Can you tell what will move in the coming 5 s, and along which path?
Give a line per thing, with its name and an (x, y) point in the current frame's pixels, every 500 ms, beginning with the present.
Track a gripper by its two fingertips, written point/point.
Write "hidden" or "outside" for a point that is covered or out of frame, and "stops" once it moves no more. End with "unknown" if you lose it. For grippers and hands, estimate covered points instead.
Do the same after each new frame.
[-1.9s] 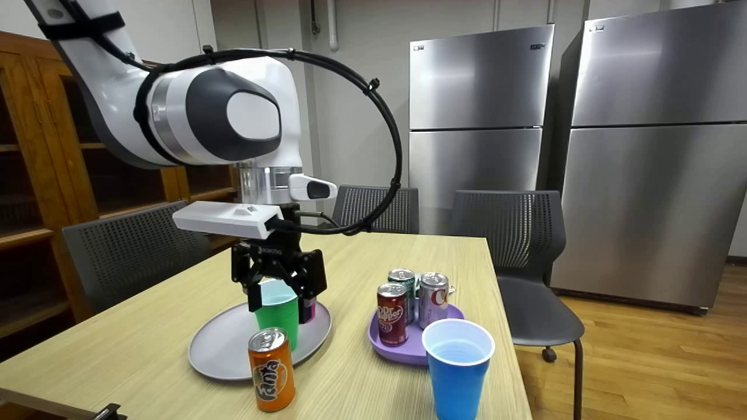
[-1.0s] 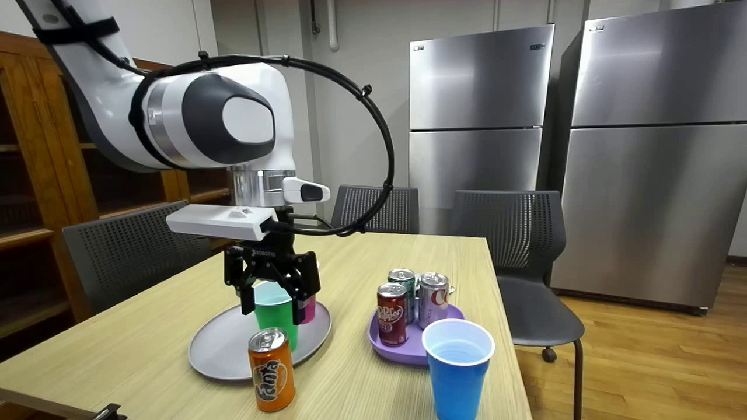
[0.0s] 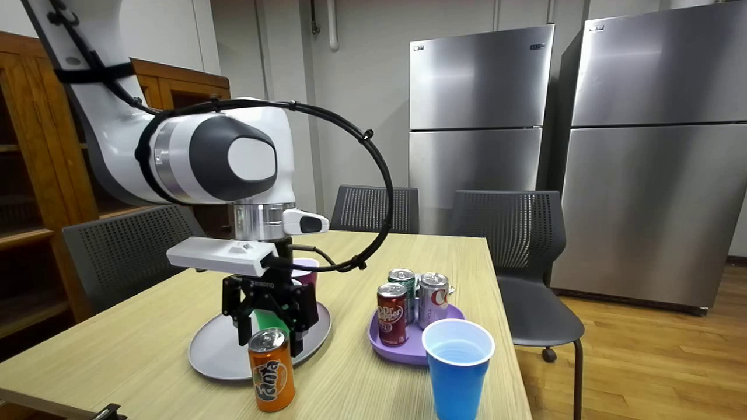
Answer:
orange Fanta can: (272, 370) (272, 370) (274, 371) (280, 373) (299, 374) (323, 363) (345, 348) (368, 332) (389, 323) (406, 323) (419, 322)
gripper: (296, 352)/(246, 344) (296, 363)/(245, 356) (289, 370)/(255, 364) (292, 371)/(258, 365) (313, 376)/(280, 367) (338, 364)/(305, 354) (363, 339)/(332, 329) (383, 328)/(352, 319) (403, 325)/(373, 315) (421, 326)/(390, 317) (436, 325)/(405, 315)

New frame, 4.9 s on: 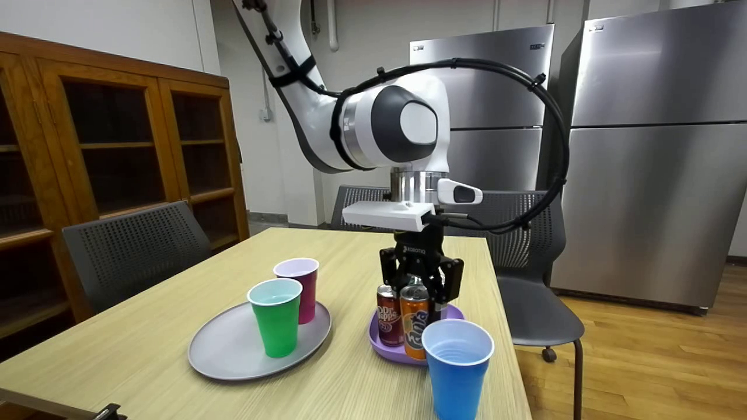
orange Fanta can: (418, 322) (424, 320) (431, 319) (432, 320) (431, 318) (434, 319) stops
gripper: (435, 325)/(404, 316) (442, 324)/(412, 314) (449, 323)/(420, 313) (450, 323)/(422, 313) (447, 321)/(421, 311) (450, 323)/(423, 313) (460, 322)/(421, 307) (465, 313)/(424, 298) (472, 294)/(428, 278) (480, 285)/(431, 267) (473, 312)/(420, 289)

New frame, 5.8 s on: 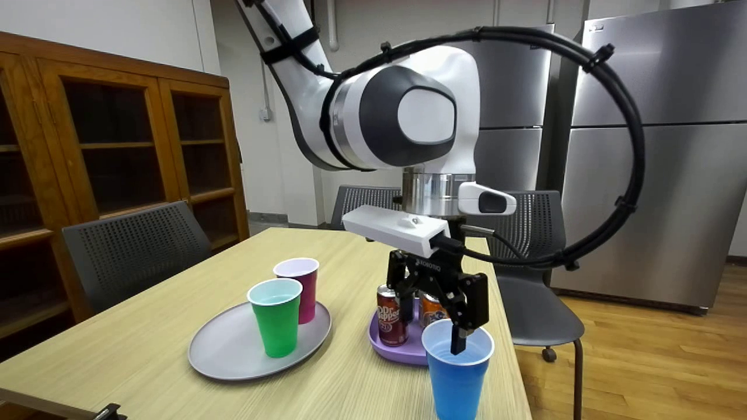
blue plastic cup: (458, 370) (458, 370) (458, 370) (464, 372) (468, 372) (442, 376) (390, 377) (350, 341) (327, 305) (297, 273) (258, 243)
gripper: (459, 351)/(407, 325) (451, 352)/(403, 328) (447, 352)/(416, 337) (443, 352)/(441, 350) (450, 348)/(449, 348) (419, 355)/(418, 355) (357, 367)/(356, 366) (328, 321)/(326, 321) (304, 294)/(303, 294) (285, 255)/(284, 255) (245, 226)/(244, 226)

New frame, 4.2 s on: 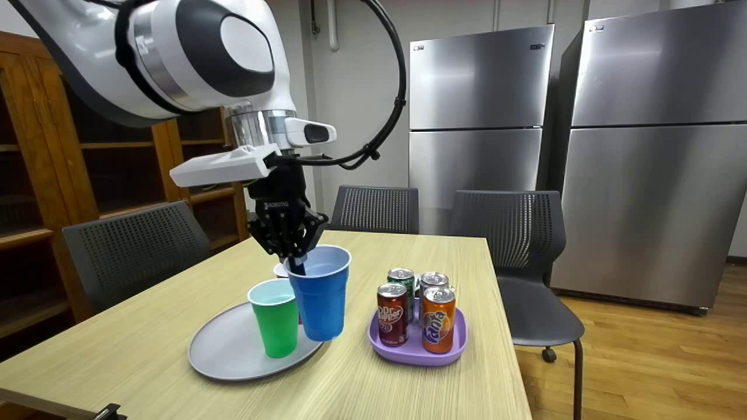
blue plastic cup: (320, 292) (281, 261) (243, 231) (189, 226) (165, 239) (173, 255) (194, 270) (204, 282) (215, 295) (202, 292) (217, 293)
gripper: (299, 280)/(298, 280) (272, 241)/(271, 241) (223, 219)/(222, 219) (168, 213)/(167, 213) (143, 227)/(142, 227) (153, 245)/(152, 245) (178, 259)/(177, 259) (203, 278)/(202, 278) (205, 287)/(204, 287) (188, 282)/(187, 282) (203, 283)/(203, 283)

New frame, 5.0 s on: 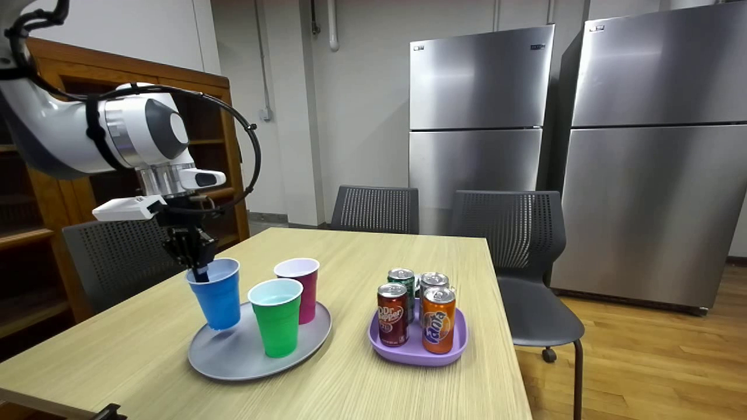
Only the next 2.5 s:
gripper: (203, 283)/(203, 283) (206, 285)/(205, 285) (208, 287)/(203, 286) (217, 284)/(193, 284) (220, 280)/(188, 280) (221, 276)/(189, 276)

